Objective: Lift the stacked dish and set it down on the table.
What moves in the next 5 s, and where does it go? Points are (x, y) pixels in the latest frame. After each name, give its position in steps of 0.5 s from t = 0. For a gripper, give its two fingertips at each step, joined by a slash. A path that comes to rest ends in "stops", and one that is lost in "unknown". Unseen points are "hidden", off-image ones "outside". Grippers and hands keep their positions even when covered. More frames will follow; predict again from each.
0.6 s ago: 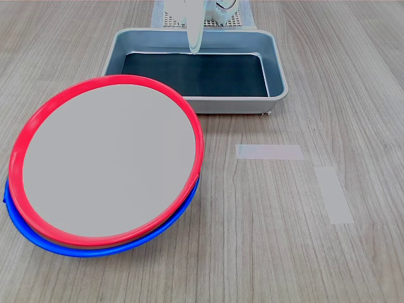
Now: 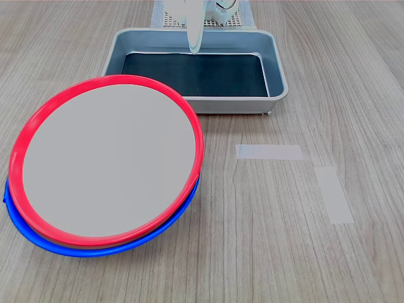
white bowl with red rim: (106, 162) (106, 162) (106, 162) (106, 162) (106, 162) (105, 162) (101, 160) (114, 150) (215, 162) (315, 174) (311, 170)
white robot gripper: (193, 51)/(195, 54) (193, 51)/(195, 54) (187, 53)/(189, 55) (155, 65)/(159, 64) (125, 79)/(131, 76) (105, 104)/(116, 98) (103, 111)/(113, 107) (125, 95)/(132, 92) (199, 108)/(198, 104) (273, 121)/(264, 116) (263, 132)/(255, 127)

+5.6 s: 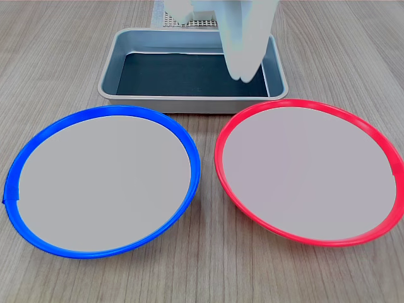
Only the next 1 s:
white robot gripper: (246, 82)/(235, 80) (214, 63)/(210, 64) (188, 48)/(190, 51)

